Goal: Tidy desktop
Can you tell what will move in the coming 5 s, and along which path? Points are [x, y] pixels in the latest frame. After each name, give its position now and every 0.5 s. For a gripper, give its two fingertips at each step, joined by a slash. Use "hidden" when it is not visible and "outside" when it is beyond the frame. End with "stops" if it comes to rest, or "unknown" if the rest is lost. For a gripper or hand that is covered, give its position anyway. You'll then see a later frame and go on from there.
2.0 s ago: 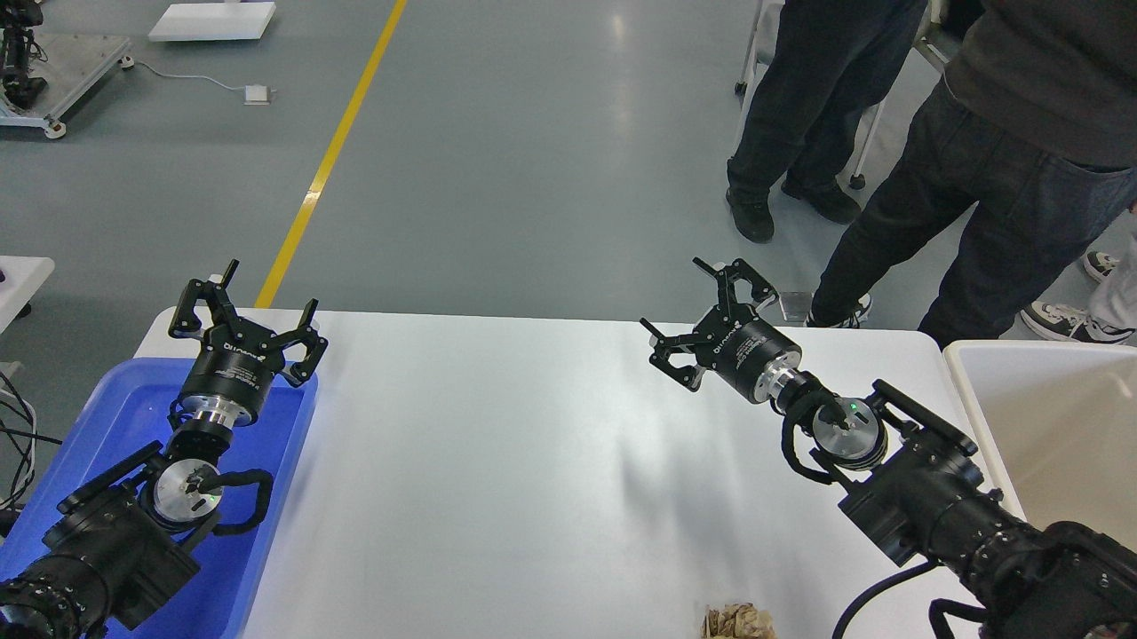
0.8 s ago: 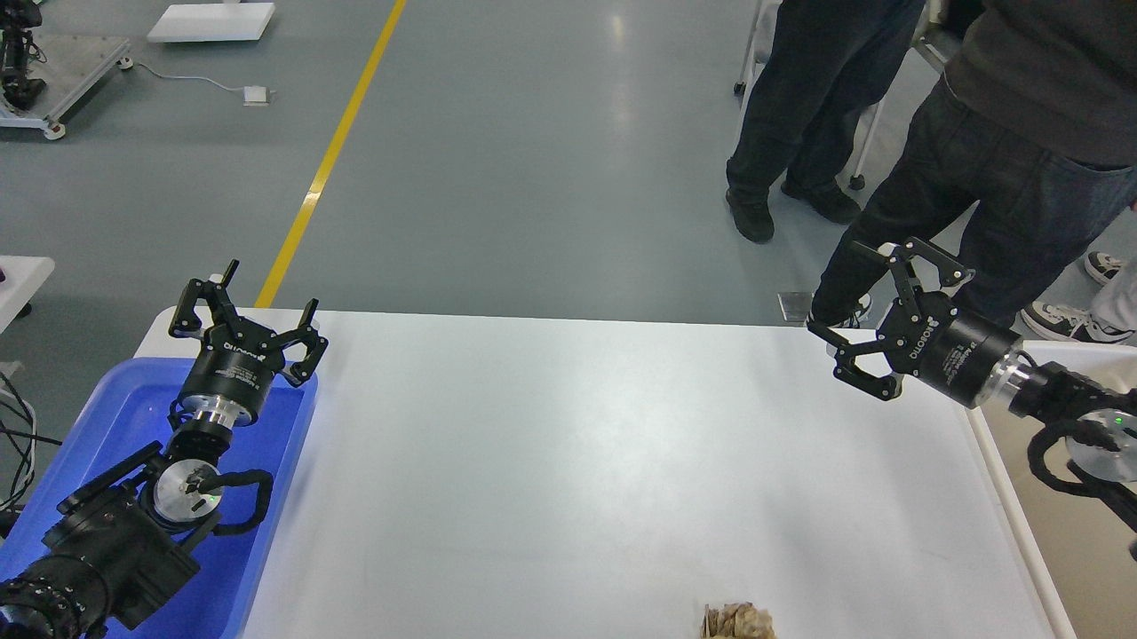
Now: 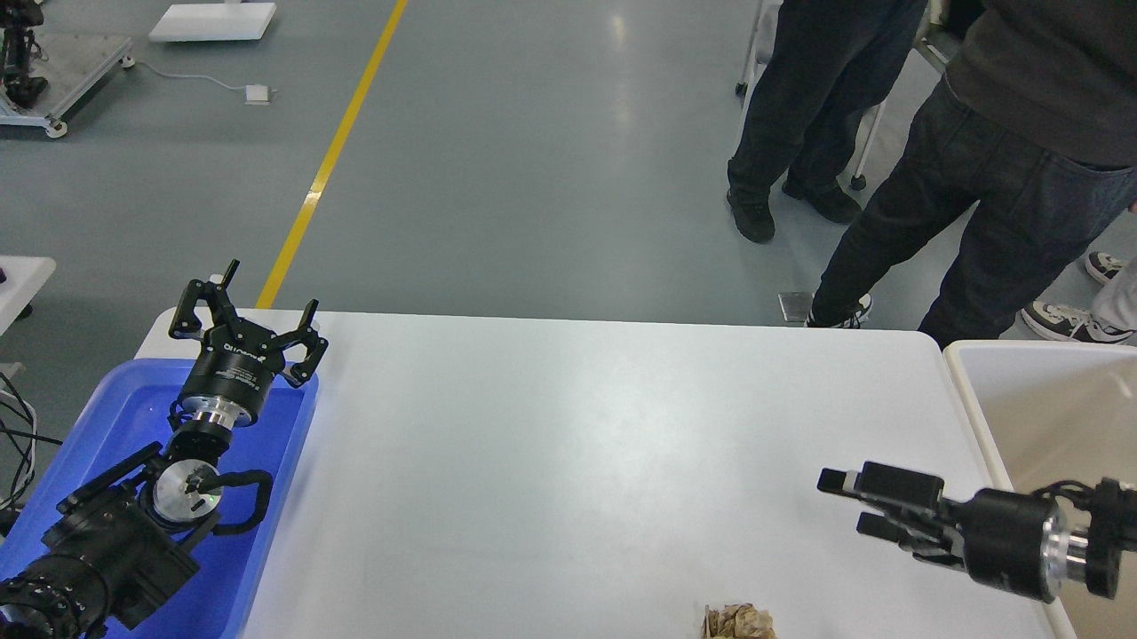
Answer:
robot's right gripper: [819, 464]/[851, 501] [764, 556]/[804, 570] [730, 566]/[771, 573] [735, 558]/[779, 556] [765, 573]/[810, 551] [749, 594]/[790, 556] [721, 615]/[759, 571] [682, 623]/[721, 580] [680, 615]/[719, 575] [690, 626]/[729, 585] [694, 627]/[732, 589]

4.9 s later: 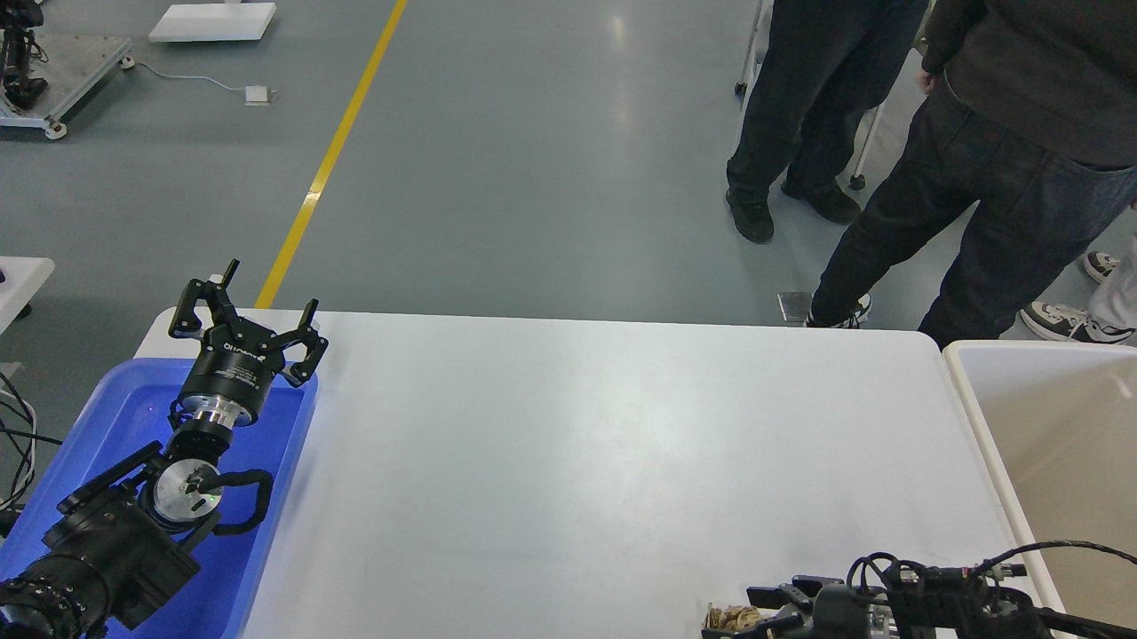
crumpled brown paper: [739, 625] [736, 627] [730, 630] [746, 625] [831, 499] [959, 380] [1117, 344] [1135, 411] [1113, 460] [1093, 464] [1054, 463]
robot's right gripper: [694, 626]/[733, 587] [695, 630]/[726, 599] [713, 618]/[713, 618] [730, 608]/[730, 608] [814, 462]/[814, 462] [927, 345]/[927, 345] outside outside outside [1130, 454]/[1121, 489] outside/[1120, 485]

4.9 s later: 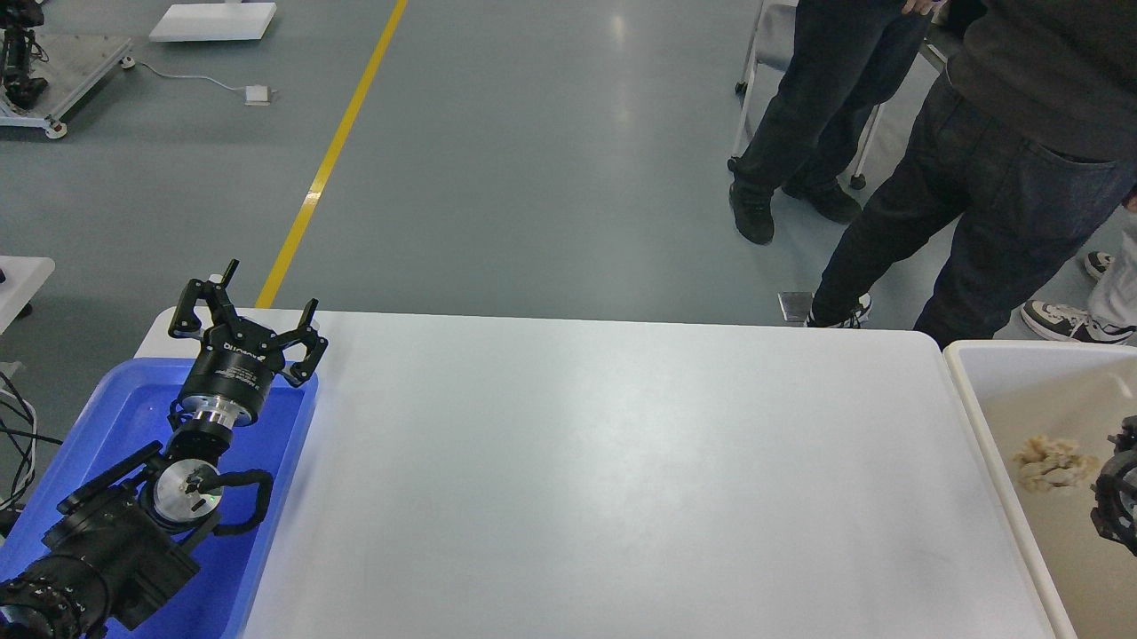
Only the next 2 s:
robot's right gripper: outside/[1116, 495] outside/[1121, 453] [1071, 235]/[1010, 292] [854, 146]/[796, 201] unknown

